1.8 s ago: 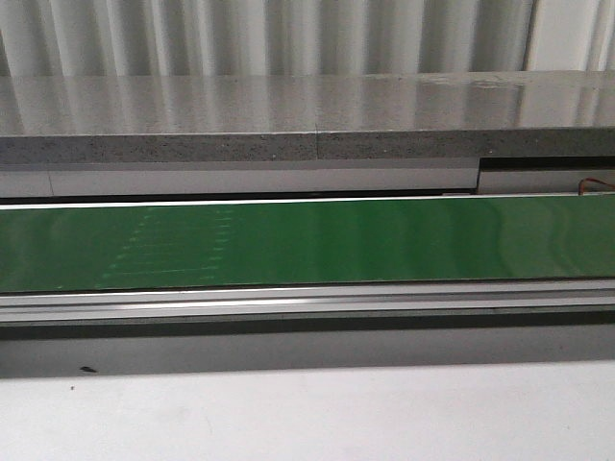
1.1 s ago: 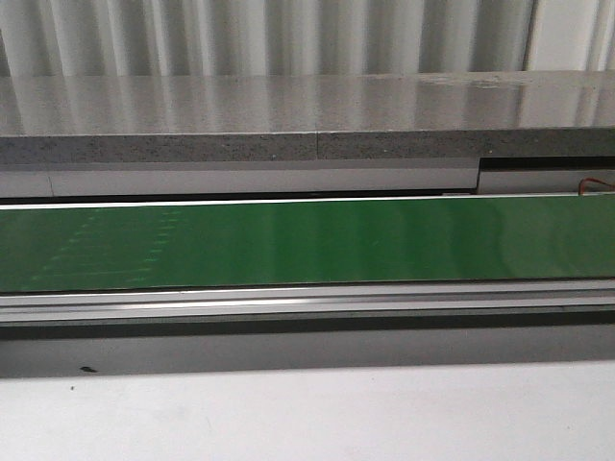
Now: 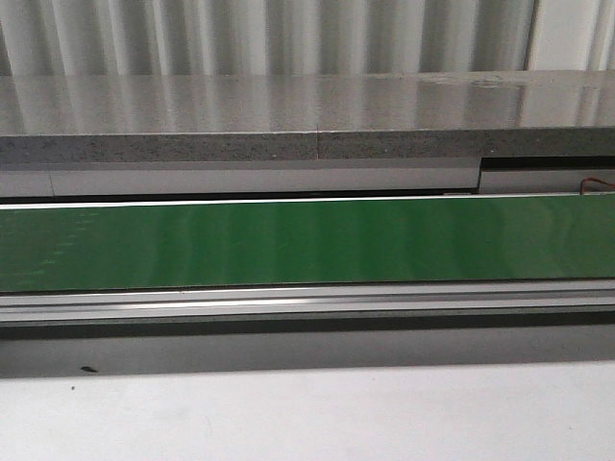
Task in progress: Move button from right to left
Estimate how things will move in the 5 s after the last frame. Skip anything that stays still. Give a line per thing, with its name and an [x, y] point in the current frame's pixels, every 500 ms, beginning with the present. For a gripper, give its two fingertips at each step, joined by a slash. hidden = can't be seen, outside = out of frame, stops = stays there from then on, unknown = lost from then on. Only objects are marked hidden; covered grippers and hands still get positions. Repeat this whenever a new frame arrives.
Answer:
yellow-capped push button switch: hidden hidden hidden hidden hidden hidden hidden hidden hidden [613, 187] [601, 197]

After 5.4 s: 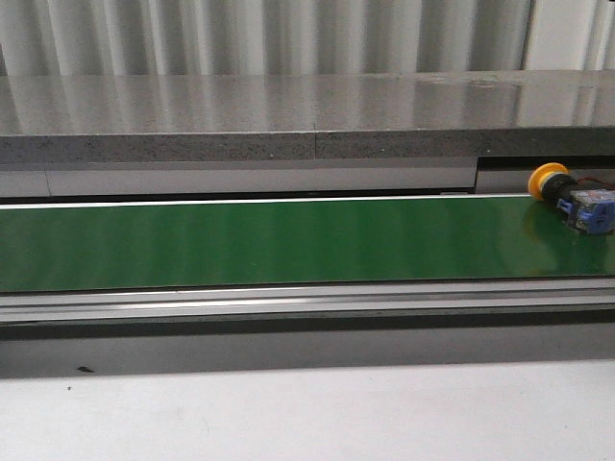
yellow-capped push button switch: [574, 199] [537, 201] [494, 201] [454, 202] [415, 203] [375, 204] [335, 206] [295, 206] [254, 207] [213, 208] [173, 203]
robot's left gripper: outside outside outside outside outside outside outside outside/[59, 114] [120, 170]/[205, 145] [141, 207]/[223, 197] [135, 238]/[210, 233]

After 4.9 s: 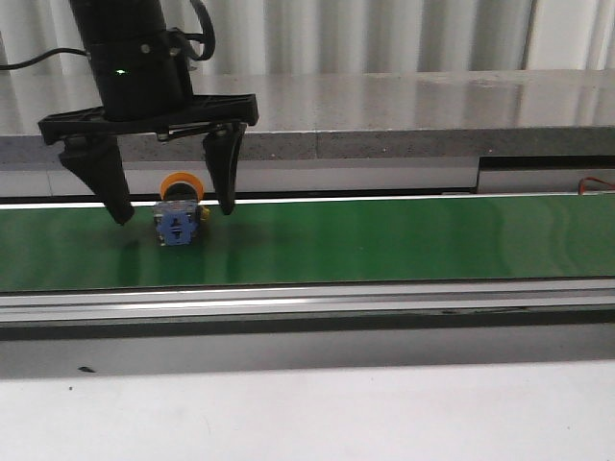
yellow-capped push button switch: [180, 209] [146, 176] [113, 143] hidden hidden hidden hidden hidden hidden hidden hidden
robot's left gripper: [139, 238]/[218, 232] [142, 236]/[180, 235] [126, 167]/[162, 166] outside/[17, 139] outside outside outside outside outside outside outside

